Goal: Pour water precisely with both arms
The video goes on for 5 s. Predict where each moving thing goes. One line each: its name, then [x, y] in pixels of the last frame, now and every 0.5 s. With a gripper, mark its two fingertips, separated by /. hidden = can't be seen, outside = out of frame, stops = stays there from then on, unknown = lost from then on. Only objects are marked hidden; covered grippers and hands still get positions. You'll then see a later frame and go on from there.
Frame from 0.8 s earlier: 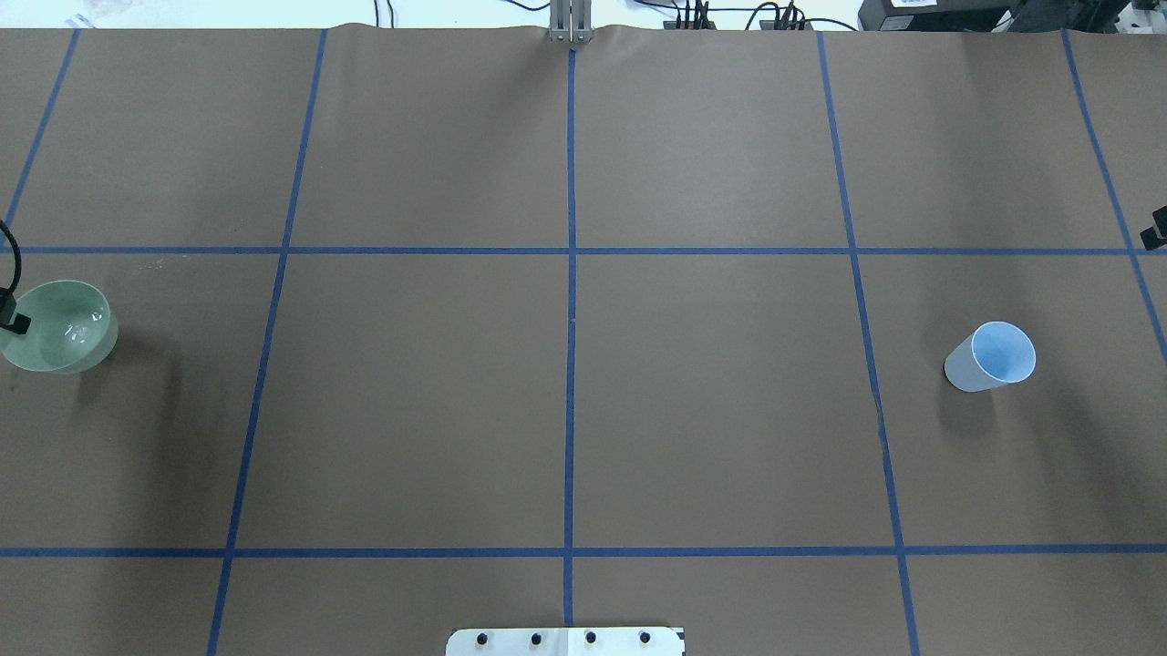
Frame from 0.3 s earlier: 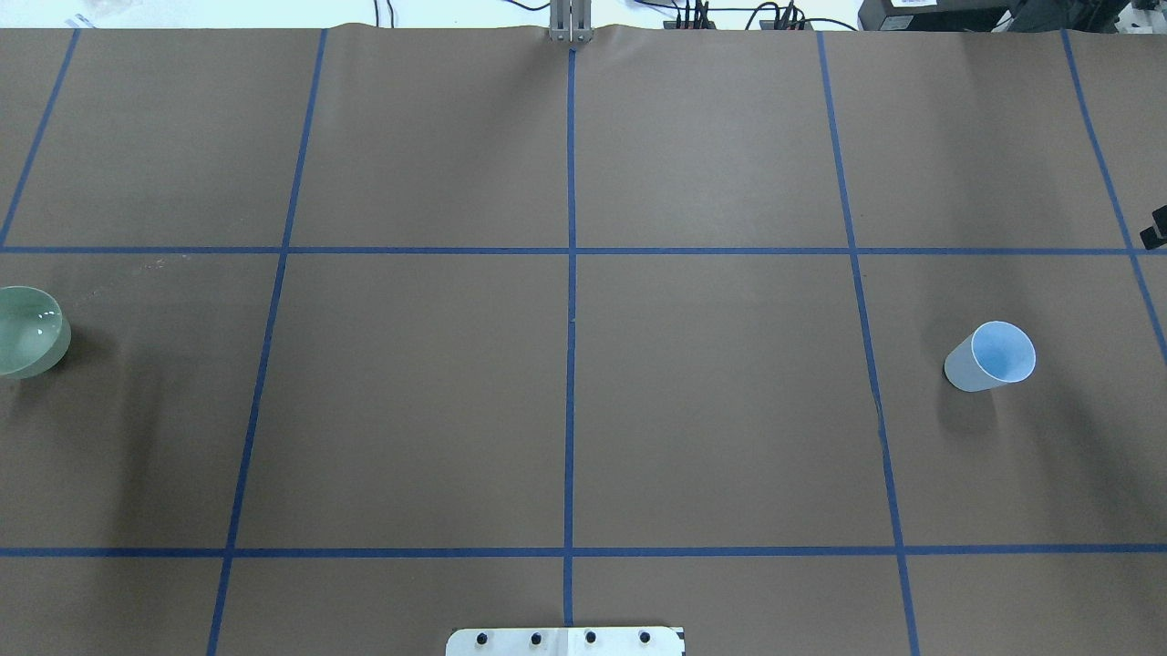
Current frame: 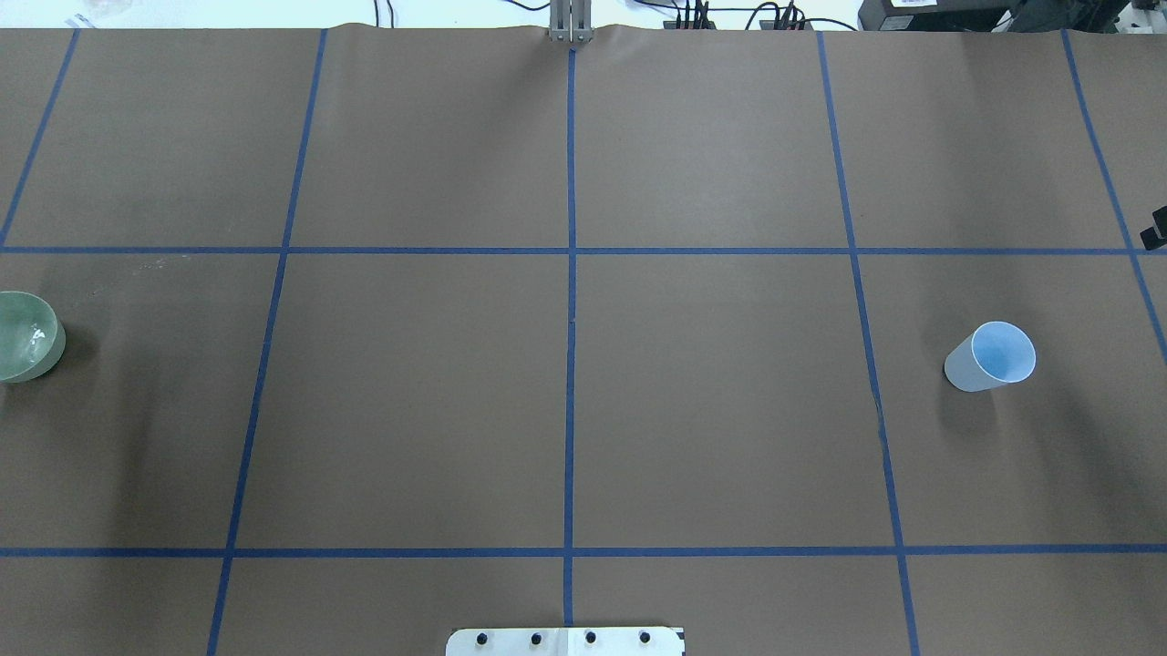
robot's right gripper: [1146, 244]/outside [1147, 243]/outside [1152, 247]/outside outside outside outside outside outside outside outside outside

